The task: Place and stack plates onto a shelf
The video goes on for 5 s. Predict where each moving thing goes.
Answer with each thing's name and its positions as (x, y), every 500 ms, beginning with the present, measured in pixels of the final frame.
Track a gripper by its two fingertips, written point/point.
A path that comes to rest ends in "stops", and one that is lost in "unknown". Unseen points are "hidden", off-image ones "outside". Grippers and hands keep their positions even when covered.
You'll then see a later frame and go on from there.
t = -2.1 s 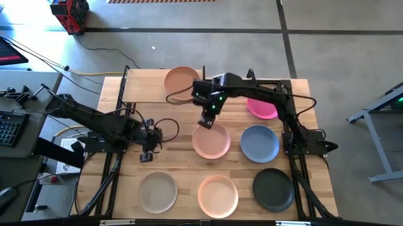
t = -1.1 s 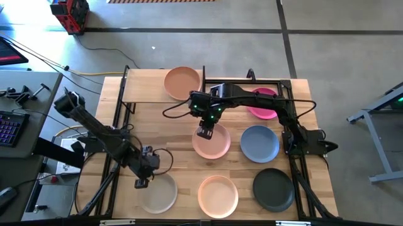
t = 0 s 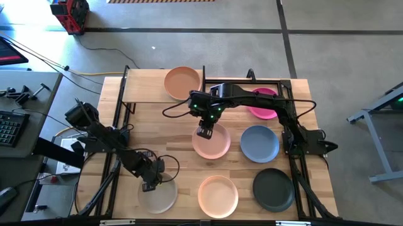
grey plate: (157, 192) (155, 179) (156, 159) (163, 127) (165, 110) (172, 106) (174, 107) (176, 108) (178, 97) (180, 79) (183, 61)
robot's left gripper: (153, 173)/(153, 175) (148, 167)/(148, 167) (147, 136)/(147, 136) (149, 111)/(149, 111) (149, 97)/(149, 97) (156, 95)/(157, 95) (157, 95)/(157, 95) (157, 95)/(160, 98) (154, 87)/(158, 91) (153, 86)/(157, 90) (149, 81)/(153, 84)
robot's right gripper: (202, 128)/(203, 125) (202, 128)/(203, 125) (194, 122)/(196, 119) (185, 108)/(186, 104) (182, 99)/(183, 95) (181, 95)/(183, 91) (182, 93)/(182, 92) (183, 92)/(183, 92) (188, 85)/(188, 85) (192, 62)/(192, 62) (197, 52)/(197, 52)

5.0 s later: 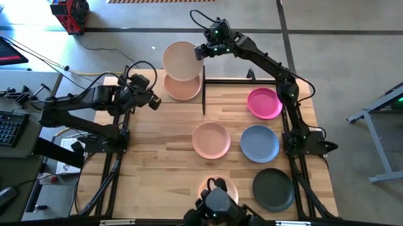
grey plate: (183, 61) (183, 77) (183, 78) (183, 80) (183, 81) stops
robot's right gripper: (197, 52)/(197, 52) (195, 65)/(195, 65) (193, 70)/(193, 70) (193, 70)/(193, 70) (193, 70)/(193, 70) (193, 71)/(193, 71) (193, 71)/(193, 71) (193, 71)/(193, 71) (193, 71)/(193, 71) (192, 71)/(193, 71) (193, 69)/(196, 67)

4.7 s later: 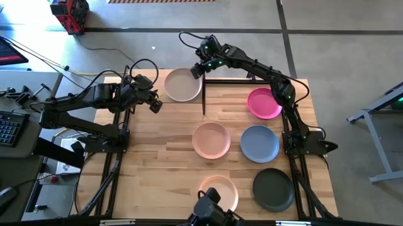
peach plate: (218, 196) (218, 196) (218, 196) (218, 196) (218, 196) (218, 196) (218, 196) (218, 195) (216, 194) (210, 183) (202, 156)
robot's left gripper: (153, 87)/(157, 90) (153, 87)/(157, 90) (153, 87)/(157, 90) (153, 86)/(157, 90) (154, 86)/(157, 90) (157, 92)/(160, 96) stops
robot's right gripper: (193, 71)/(195, 69) (196, 72)/(198, 70) (205, 104)/(207, 102) (213, 141)/(213, 137) (218, 166)/(219, 162) (222, 176)/(222, 171) (221, 177)/(222, 173) (218, 178)/(219, 174) (219, 175)/(219, 175) (215, 166)/(215, 166) (206, 138)/(206, 138)

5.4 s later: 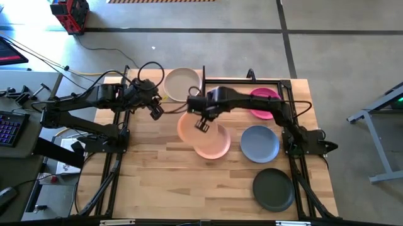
peach plate: (197, 129) (197, 111) (195, 100) (193, 90) (192, 87) (191, 87) (190, 88) (185, 86) (180, 79) (181, 80) (182, 82)
robot's left gripper: (159, 94)/(162, 98) (168, 92)/(170, 96) (171, 78)/(174, 82) (174, 75)/(178, 78) (175, 75)/(178, 78) (176, 77)/(176, 78) (175, 77)/(175, 77) (168, 74)/(168, 74) (161, 70)/(161, 70) (165, 74)/(165, 74) (167, 74)/(167, 74)
robot's right gripper: (207, 114)/(207, 114) (208, 96)/(208, 96) (207, 74)/(207, 74) (205, 71)/(205, 71) (204, 72)/(204, 72) (203, 73)/(203, 73) (202, 75)/(202, 74) (198, 69)/(201, 65) (204, 58)/(208, 54) stops

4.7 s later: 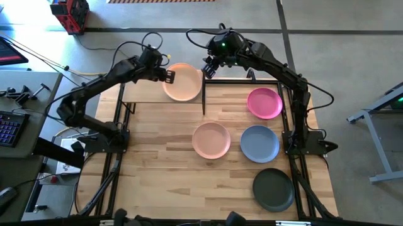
robot's left gripper: (166, 75)/(167, 75) (168, 74)/(169, 74) (164, 75)/(167, 76) (169, 83)/(172, 84) (174, 97)/(177, 99) (174, 99)/(177, 101) (173, 97)/(176, 99) (175, 101)/(177, 103) (170, 118)/(171, 121) (168, 125)/(169, 128) (168, 128)/(169, 131)
robot's right gripper: (204, 59)/(208, 54) (204, 59)/(208, 55) (205, 61)/(209, 56) (211, 69)/(215, 64) (213, 70)/(216, 66) (213, 71)/(217, 67) (214, 72)/(218, 67) (219, 88)/(222, 83) (223, 116)/(226, 112) (225, 134)/(229, 130) (227, 140)/(231, 137)

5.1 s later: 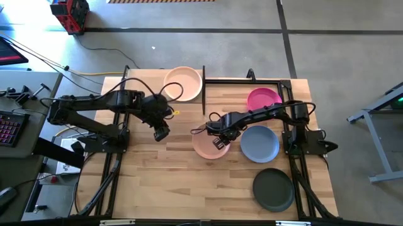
light pink plate: (211, 141) (212, 148) (205, 144) (198, 139) (191, 135) (188, 137) (186, 137) (186, 137) (186, 136) (184, 137) (180, 129)
robot's left gripper: (168, 127)/(169, 131) (169, 123)/(170, 127) (170, 124)/(172, 127) (170, 124)/(172, 127) (170, 124)/(172, 127) (170, 124)/(172, 127) (171, 124)/(171, 125) (171, 123)/(171, 123) (171, 123)/(171, 123) (170, 123)/(171, 123) (165, 117)/(165, 117)
robot's right gripper: (227, 140)/(231, 137) (227, 140)/(227, 140) (218, 137)/(218, 137) (209, 127)/(209, 127) (206, 122)/(206, 122) (202, 124)/(202, 124) (200, 124)/(200, 124) (200, 125)/(200, 125) (200, 122)/(200, 122) (197, 122)/(200, 119) (196, 108)/(201, 103)

